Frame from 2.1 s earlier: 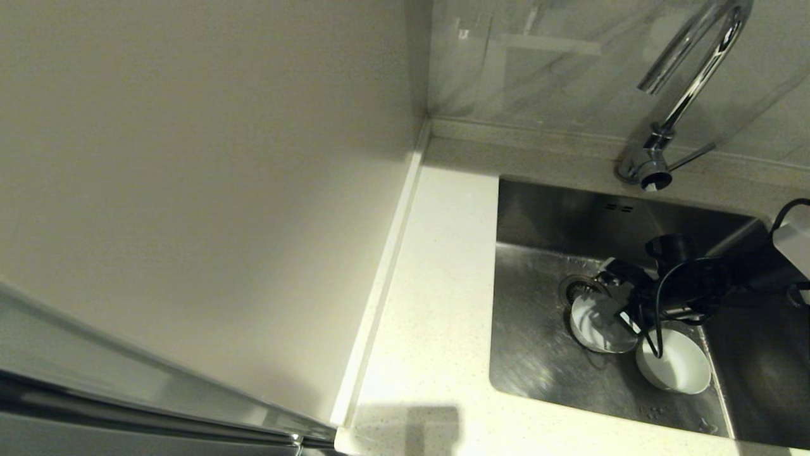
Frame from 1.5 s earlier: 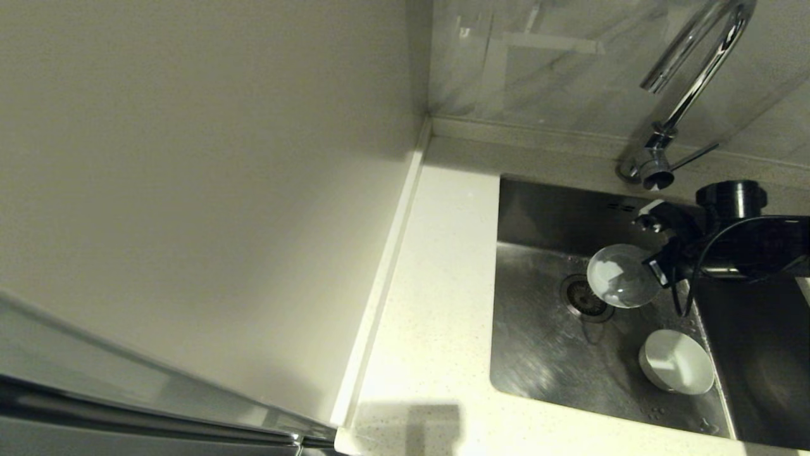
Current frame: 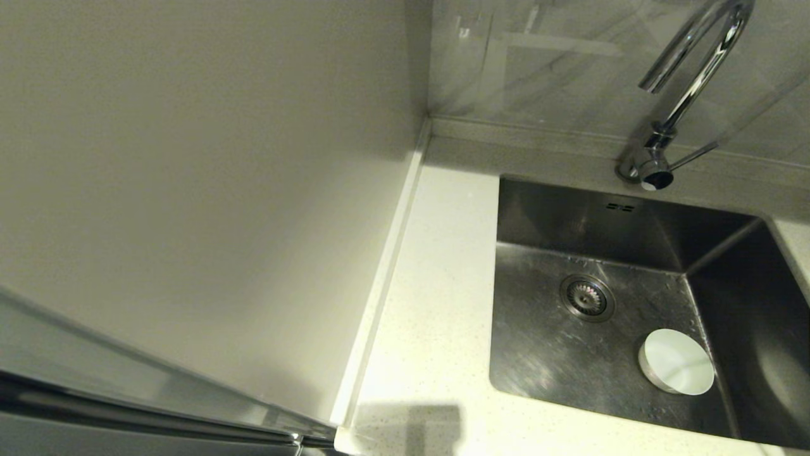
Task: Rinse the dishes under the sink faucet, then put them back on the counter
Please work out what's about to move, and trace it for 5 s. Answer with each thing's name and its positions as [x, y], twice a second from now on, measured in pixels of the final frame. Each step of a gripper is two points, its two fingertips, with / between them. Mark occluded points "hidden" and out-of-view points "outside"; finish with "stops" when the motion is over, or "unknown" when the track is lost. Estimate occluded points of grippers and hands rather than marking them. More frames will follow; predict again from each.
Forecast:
robot's right gripper: outside outside outside [765, 263]/outside [682, 309]/[745, 294] [645, 313]/[715, 322] [636, 337]/[701, 351] [621, 338]/[681, 350] [623, 339]/[679, 352] [634, 345]/[678, 354] [662, 346]/[663, 346]

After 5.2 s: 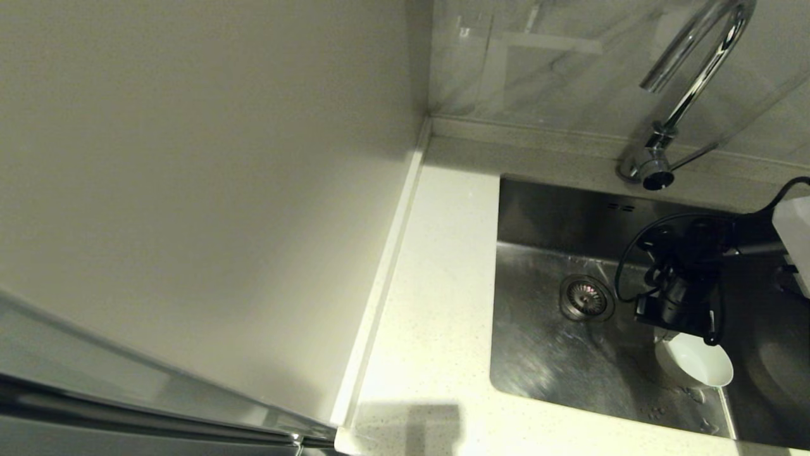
white bowl: [694, 356] [719, 328] hidden hidden hidden hidden hidden hidden hidden hidden hidden
robot's right gripper: [662, 339]/[663, 340] [681, 309]/[682, 310] [782, 279]/[784, 279] outside outside outside outside outside outside outside outside

